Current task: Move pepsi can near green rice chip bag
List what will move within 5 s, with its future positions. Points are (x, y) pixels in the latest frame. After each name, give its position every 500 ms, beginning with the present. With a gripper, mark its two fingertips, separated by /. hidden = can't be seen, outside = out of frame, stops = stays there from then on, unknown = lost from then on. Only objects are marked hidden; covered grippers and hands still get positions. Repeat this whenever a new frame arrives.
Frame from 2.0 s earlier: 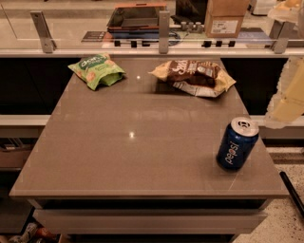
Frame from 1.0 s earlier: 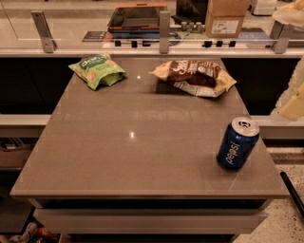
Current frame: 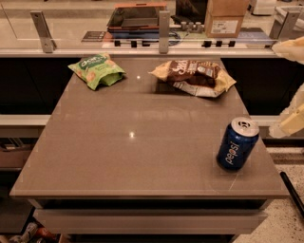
blue pepsi can: (237, 144) (237, 144) (237, 144) (237, 144) (237, 144) (237, 144) (237, 144) (237, 144) (237, 143) (236, 143) (232, 137)
robot gripper: (273, 47)/(271, 132) (265, 69)/(261, 149) (251, 85)/(247, 159) (240, 92)/(235, 164) (237, 97)/(230, 168) (238, 105)/(230, 173) (239, 108)/(230, 176) (230, 116)/(223, 161) (225, 120)/(220, 154) (223, 122)/(219, 152) (218, 118)/(215, 145)

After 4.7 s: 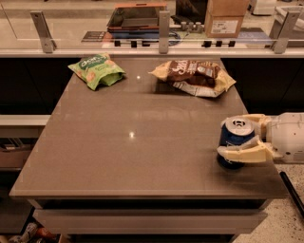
blue pepsi can: (236, 143) (231, 135) (216, 119) (197, 101) (176, 86) (155, 77) (140, 75) (126, 75) (114, 79) (106, 82) (104, 83)
robot gripper: (222, 123)/(219, 151) (217, 116)/(213, 142) (203, 101)/(198, 126) (185, 81)/(179, 105) (165, 67)/(158, 90) (145, 58)/(138, 80) (131, 57)/(123, 78) (117, 58)/(110, 78) (105, 62)/(98, 82) (97, 66)/(90, 85) (94, 67)/(87, 86)

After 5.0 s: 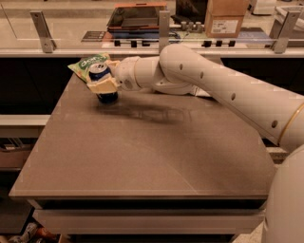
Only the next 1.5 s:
robot gripper: (94, 67)/(87, 86) (97, 62)/(85, 91) (100, 58)/(83, 97) (102, 55)/(82, 101)

